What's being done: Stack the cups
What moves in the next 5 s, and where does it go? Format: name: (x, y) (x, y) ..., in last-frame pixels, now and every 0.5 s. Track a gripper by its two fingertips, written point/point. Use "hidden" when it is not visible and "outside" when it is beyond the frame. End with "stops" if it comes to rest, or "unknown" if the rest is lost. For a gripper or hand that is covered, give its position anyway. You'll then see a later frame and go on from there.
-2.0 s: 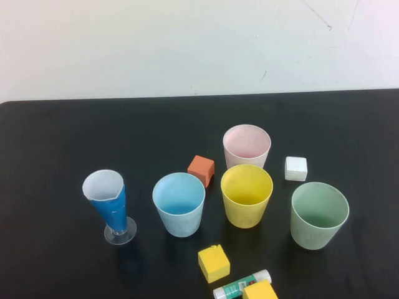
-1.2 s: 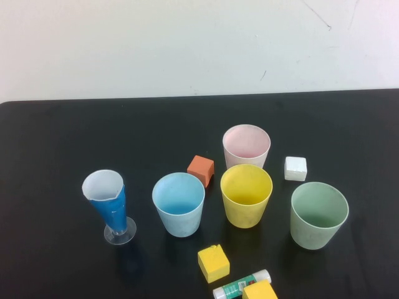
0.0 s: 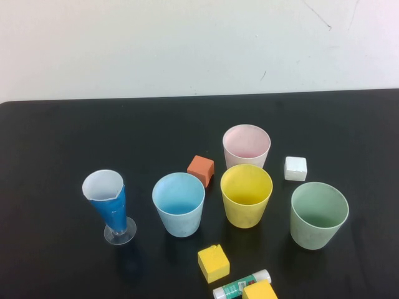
light blue cup: (179, 204) (179, 204) (179, 204) (179, 204) (179, 204) (179, 204) (180, 202) (187, 191) (204, 153) (221, 149) (235, 171)
robot's left gripper: outside outside outside (20, 172)/(20, 172) (134, 162)/(139, 167) (156, 172)/(188, 192) (158, 182)/(185, 192) (177, 190)/(178, 191) (178, 121)/(179, 121) (221, 157)/(222, 157) (211, 141)/(229, 149)

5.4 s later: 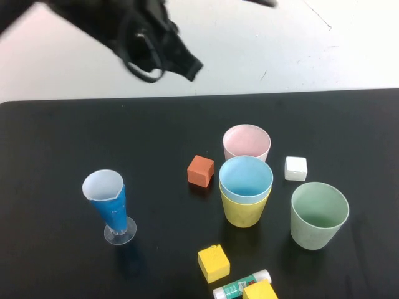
pink cup: (246, 153) (246, 153) (246, 153) (246, 153) (250, 151) (291, 104) (342, 113) (345, 168) (325, 197) (322, 206) (308, 130)
green cup: (319, 216) (319, 216) (319, 216) (319, 216) (319, 216) (319, 216) (319, 216) (319, 216) (318, 215) (319, 216) (300, 141)
robot's left gripper: (170, 61)/(171, 61) (87, 155)/(87, 155) (52, 227)/(52, 228) (48, 224)/(48, 224) (47, 224)/(48, 224) (48, 235)/(48, 235) (60, 235)/(61, 235) (72, 235)/(72, 235) (74, 235)/(74, 235) (72, 234)/(72, 234) (69, 246)/(69, 246)
robot's right gripper: outside outside (348, 87)/(348, 86) (262, 108)/(275, 95) (254, 145)/(266, 134) (272, 116)/(273, 115) (363, 52)/(364, 50) (347, 165)/(347, 163) (330, 176)/(334, 170) (316, 209)/(324, 198) (312, 144)/(314, 142)

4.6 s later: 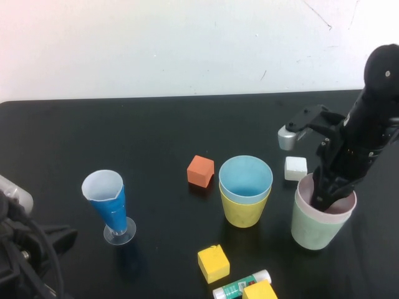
pink cup: (323, 207) (303, 102) (268, 118) (253, 159) (245, 173) stops
green cup: (320, 216) (292, 113) (259, 129) (249, 170) (244, 180) stops
robot's left gripper: (71, 236)/(71, 236) (68, 248)/(68, 248) (67, 249)/(67, 249) (64, 247)/(64, 247) (57, 249)/(57, 249) outside outside stops
robot's right gripper: (316, 207)/(320, 202) (303, 103)/(305, 100) (247, 130)/(249, 128) (254, 151)/(259, 144) (252, 122)/(256, 115) (278, 121)/(278, 121) (394, 125)/(394, 125) outside outside outside outside

